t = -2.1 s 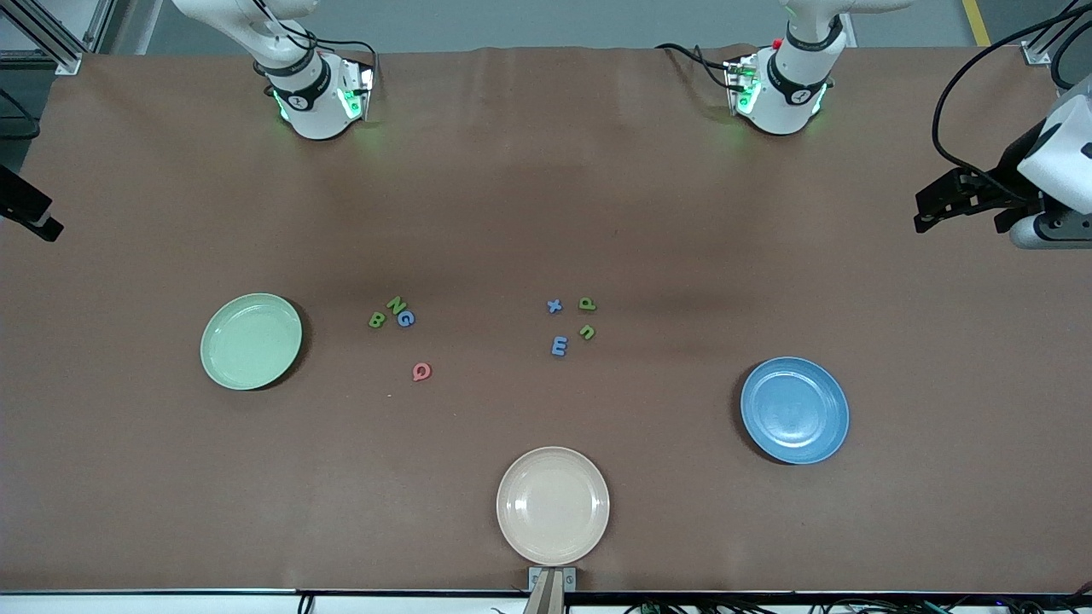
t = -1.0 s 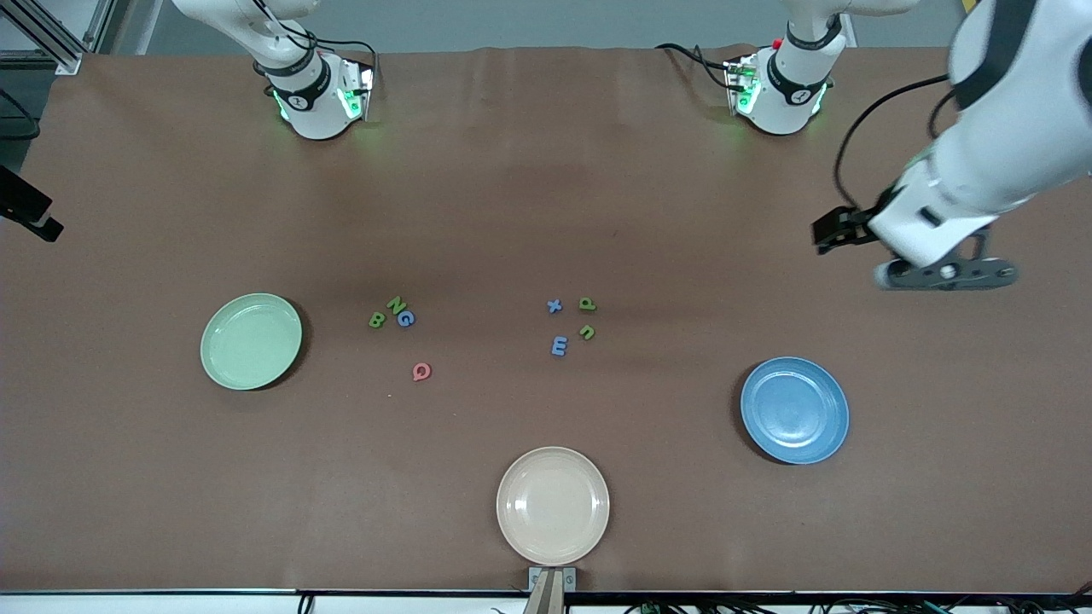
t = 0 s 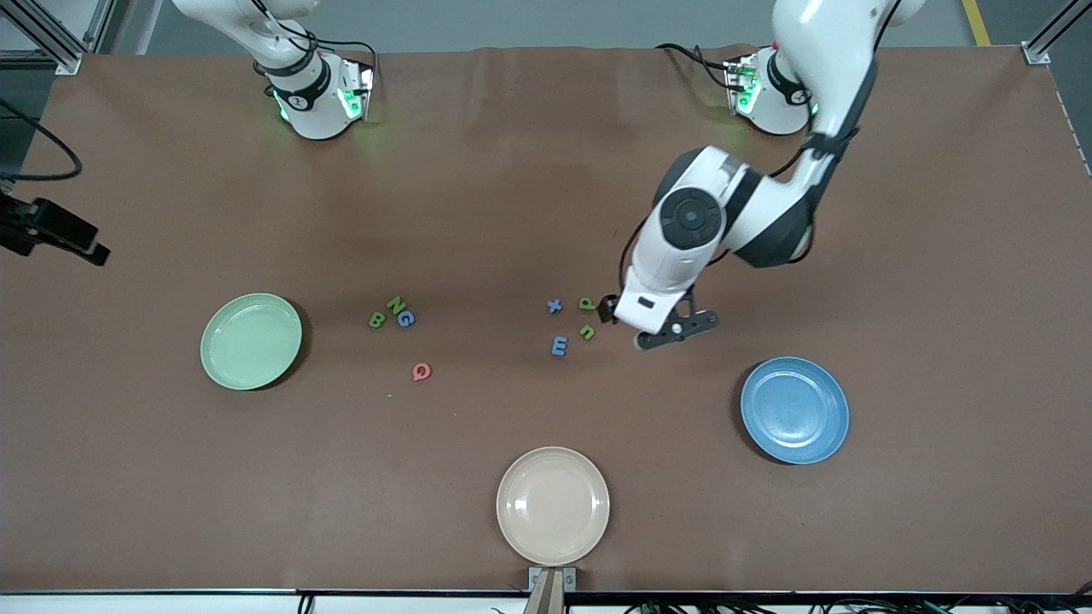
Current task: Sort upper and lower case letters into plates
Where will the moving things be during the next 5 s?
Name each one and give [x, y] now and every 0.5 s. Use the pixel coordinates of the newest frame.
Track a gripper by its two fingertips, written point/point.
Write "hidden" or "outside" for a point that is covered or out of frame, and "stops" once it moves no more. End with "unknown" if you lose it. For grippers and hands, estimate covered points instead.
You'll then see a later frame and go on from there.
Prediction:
green lowercase u: [587, 331] hidden hidden hidden hidden hidden hidden hidden hidden hidden [800, 392]
robot's left gripper: [616, 318]/[662, 303] [584, 334]/[619, 314] [582, 341]/[610, 323] [579, 333]/[602, 318] [583, 332]/[600, 320] [588, 335]/[599, 328] [627, 369]/[637, 360] [723, 395]/[735, 387] [793, 395]/[805, 389] [767, 395]/[805, 376] [664, 378]/[704, 357]
robot's right gripper: [37, 250]/[104, 259] [146, 298]/[206, 300] [342, 320]/[389, 335] [386, 337]/[422, 362] [397, 356]/[432, 382] [405, 360]/[433, 380] [410, 363]/[433, 379] [416, 366]/[432, 377] [409, 360]/[424, 369] [299, 324]/[316, 328] [251, 318]/[268, 319]

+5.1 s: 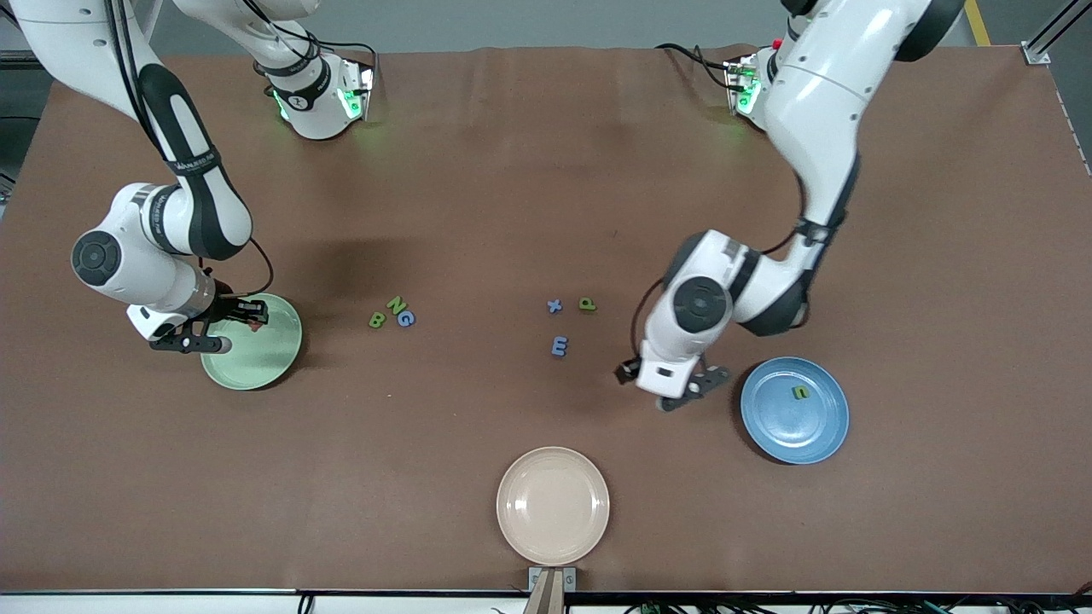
robot's left gripper: [631, 373]/[671, 352] [572, 366]/[607, 347] [551, 354]/[579, 333] [552, 353]/[570, 324] [561, 357]/[574, 328] [561, 357]/[573, 330] [560, 352]/[568, 335] [570, 365]/[579, 348] [651, 383]/[664, 366] [738, 384]/[753, 369] [764, 384]/[780, 371]
robot's right gripper: [249, 320]/[265, 320] [257, 321]/[277, 321] [286, 320]/[330, 312] [373, 314]/[417, 303] [391, 324]/[428, 315] [391, 323]/[422, 316] [400, 321]/[415, 318] [365, 315]/[382, 311] [240, 317]/[257, 313] [247, 330]/[263, 327] [259, 338]/[274, 335]

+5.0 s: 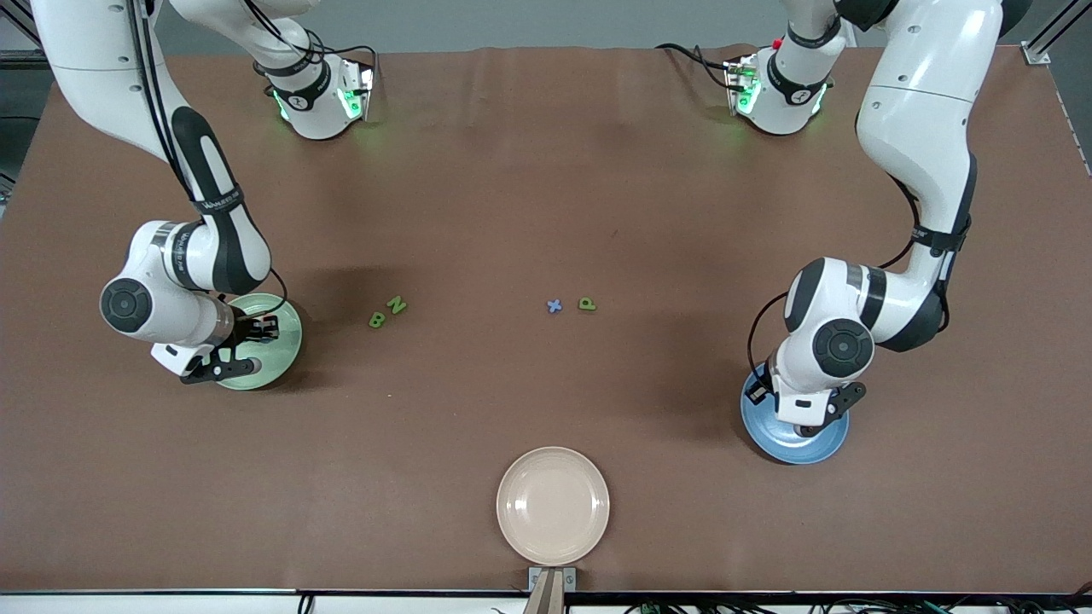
green letter B: [377, 319] [377, 319] [377, 319] [377, 319] hidden hidden hidden hidden [237, 329] [237, 330] [248, 327]
robot's left gripper: [763, 384]/[779, 371] [767, 385]/[784, 372] [776, 391]/[803, 371] [726, 387]/[761, 358] [643, 350]/[672, 321] [597, 316]/[619, 287] [590, 308]/[606, 283] [589, 309]/[602, 286] [591, 305]/[598, 293] [592, 310]/[598, 300] [608, 335]/[615, 325]
robot's right gripper: [259, 338]/[274, 335] [265, 339]/[289, 334] [298, 328]/[336, 335] [344, 316]/[376, 336] [364, 307]/[393, 327] [372, 312]/[389, 324] [375, 313]/[385, 319] [279, 318]/[292, 321] [221, 325]/[234, 325] [231, 325]/[244, 325] [240, 324]/[252, 324]

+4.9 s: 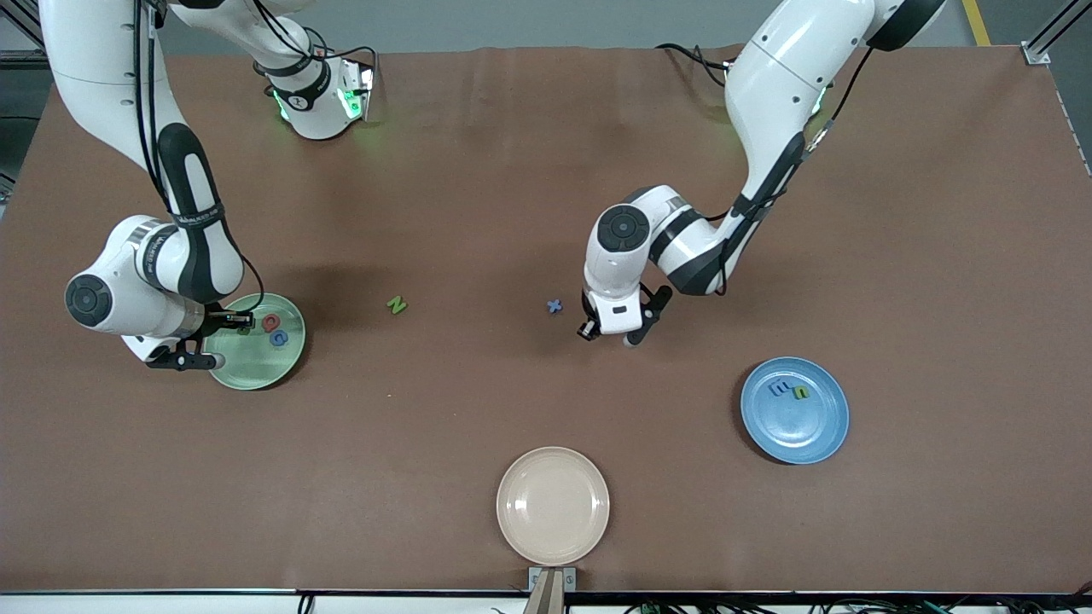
robot's left gripper: [602, 330]/[609, 321] [666, 361]/[675, 352] [725, 384]/[736, 376] [766, 392]/[778, 385] [803, 397]/[815, 391] [808, 410]/[821, 405] [817, 421]/[852, 410] [777, 419]/[821, 404] [670, 378]/[711, 357] [580, 317]/[615, 299] [558, 295]/[587, 280]
robot's right gripper: [240, 324]/[252, 324] [246, 321]/[278, 322] [325, 301]/[362, 323] [366, 294]/[396, 321] [379, 284]/[408, 310] [385, 290]/[404, 307] [392, 296]/[402, 305] [387, 295]/[398, 304] [280, 309]/[295, 314] [220, 319]/[235, 321] [237, 330]/[251, 331]

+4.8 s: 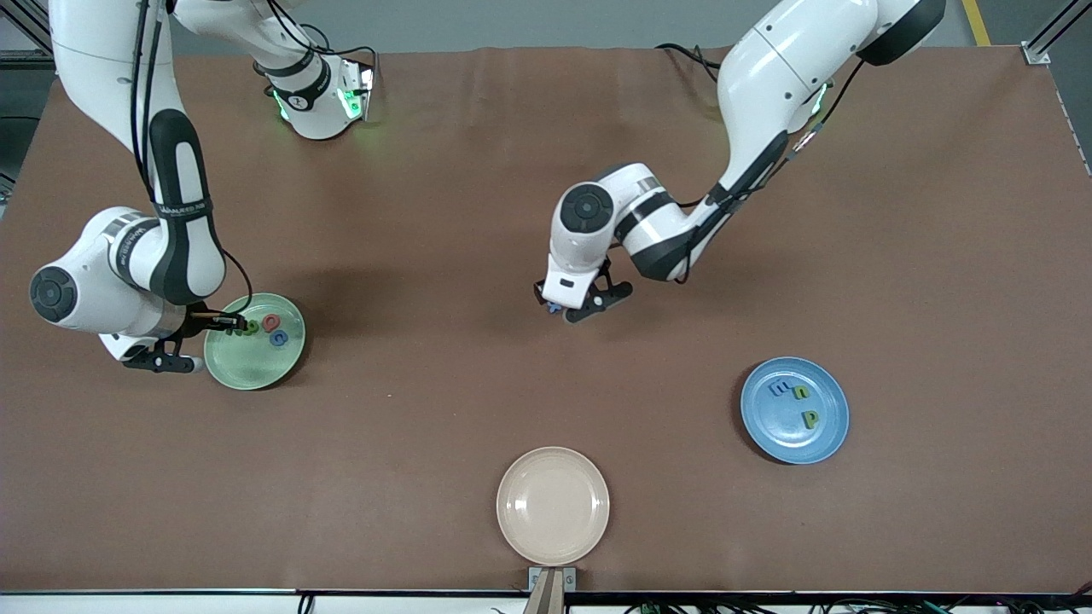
robot's left gripper: [557, 297]/[590, 280] [557, 300]/[583, 286] [548, 299]/[572, 288] [550, 305]/[570, 295] [555, 306]/[569, 299] [554, 310]/[565, 305] [584, 355]/[594, 348] [691, 403]/[704, 397] [766, 419]/[780, 414] [793, 417]/[807, 413] [778, 426]/[821, 411]
robot's right gripper: [229, 324]/[244, 325] [242, 337]/[256, 339] [245, 342]/[265, 345] [230, 312]/[271, 315] [192, 233]/[248, 239] [140, 212]/[202, 217] [111, 219]/[174, 221] [99, 210]/[163, 213] [110, 214]/[175, 215] [103, 213]/[168, 215] [76, 211]/[143, 214]

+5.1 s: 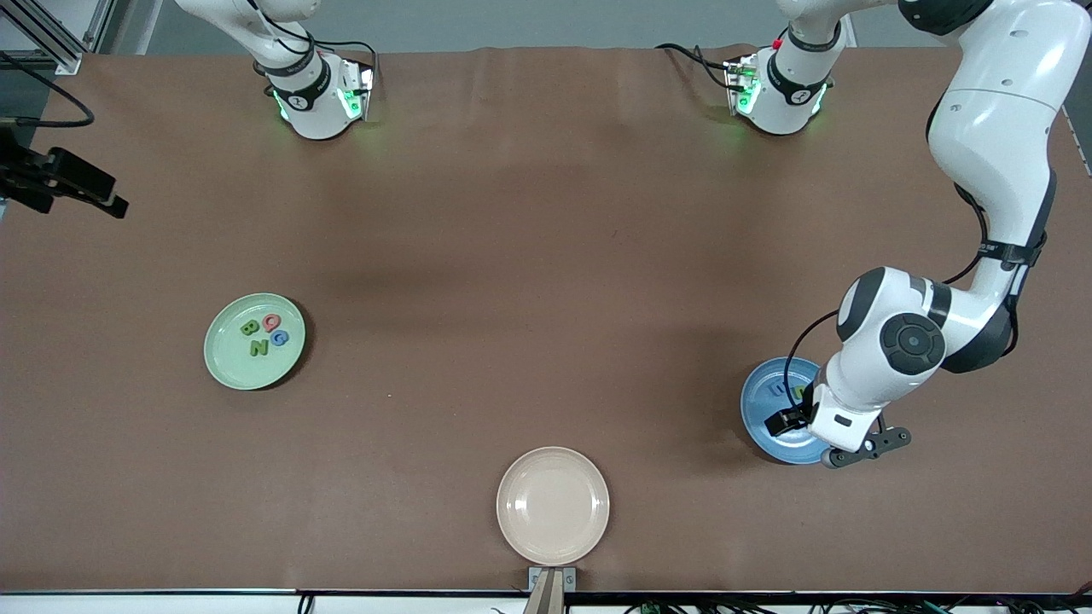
robot's left gripper: [780, 428]/[826, 413] [803, 417]/[856, 400] [880, 377]/[943, 367] [893, 331]/[965, 325] [919, 275]/[997, 275] [912, 225]/[988, 226] [908, 200]/[984, 202] [911, 201]/[988, 203] [912, 201]/[990, 204] stops
robot's right gripper: [58, 208]/[126, 212] [39, 207]/[108, 212] [19, 208]/[89, 214] [12, 208]/[83, 215] [10, 209]/[81, 216] [7, 211]/[79, 217] stops

